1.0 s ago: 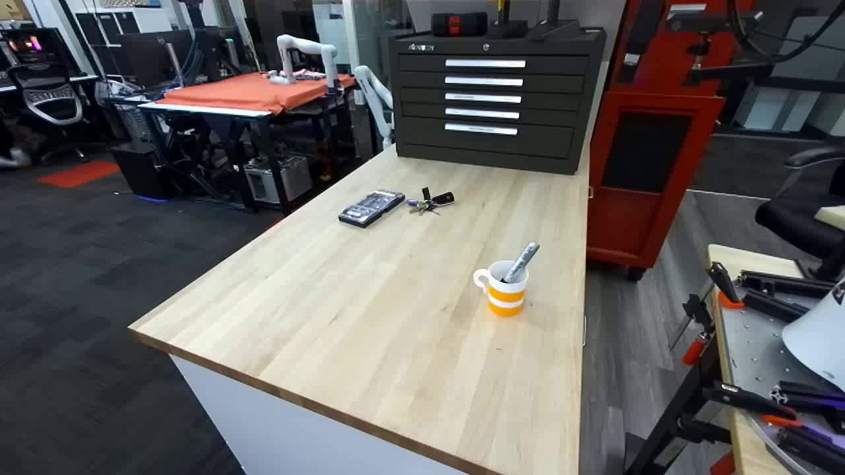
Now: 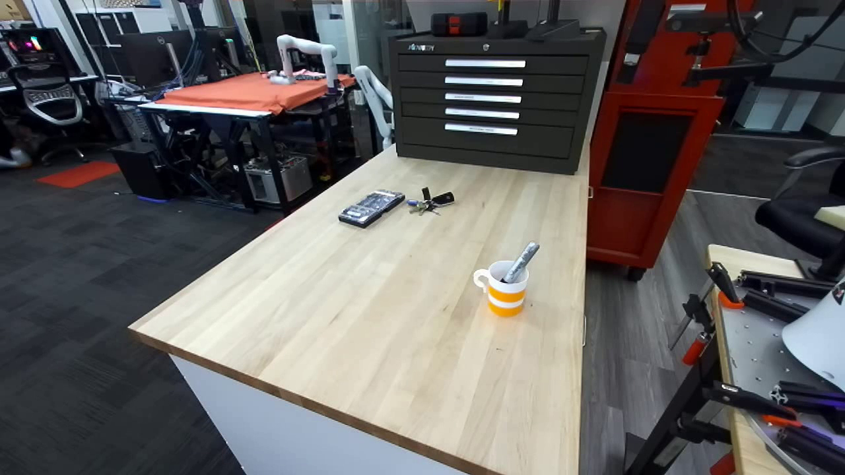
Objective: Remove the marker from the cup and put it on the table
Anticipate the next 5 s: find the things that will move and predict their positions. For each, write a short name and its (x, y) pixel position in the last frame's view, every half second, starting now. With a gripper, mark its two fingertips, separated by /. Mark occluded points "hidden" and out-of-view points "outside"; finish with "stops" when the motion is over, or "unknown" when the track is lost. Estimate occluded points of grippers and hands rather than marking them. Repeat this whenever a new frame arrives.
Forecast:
black robot gripper: (625, 82)/(614, 75) (625, 82)/(614, 75) (625, 82)/(614, 75) (616, 99)/(606, 90) (593, 134)/(585, 121) (575, 159)/(568, 142) (571, 173)/(566, 155) (566, 192)/(561, 172) (558, 220)/(552, 196) (549, 234)/(541, 211) (538, 245)/(529, 223)

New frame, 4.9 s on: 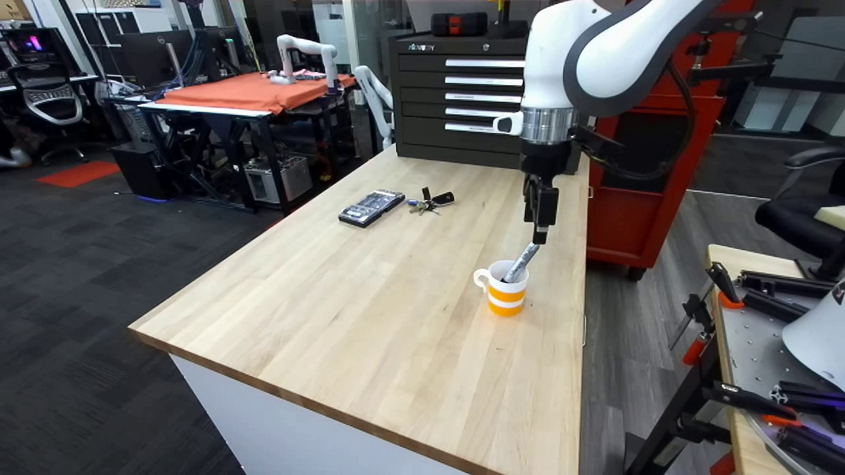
gray marker with black cap: (516, 268) (516, 268) (516, 268) (514, 272) (512, 270) (514, 260) (521, 243) (528, 226) (522, 227) (509, 236) (494, 247)
black robot gripper: (539, 243)/(529, 220) (536, 258)/(526, 236) (536, 265)/(526, 247) (533, 263)/(528, 253) (532, 259)/(529, 252) (536, 246)/(533, 240) (544, 228)/(541, 222) (552, 211)/(549, 205) (544, 214)/(542, 208) (528, 227)/(528, 221) (512, 242)/(514, 234)

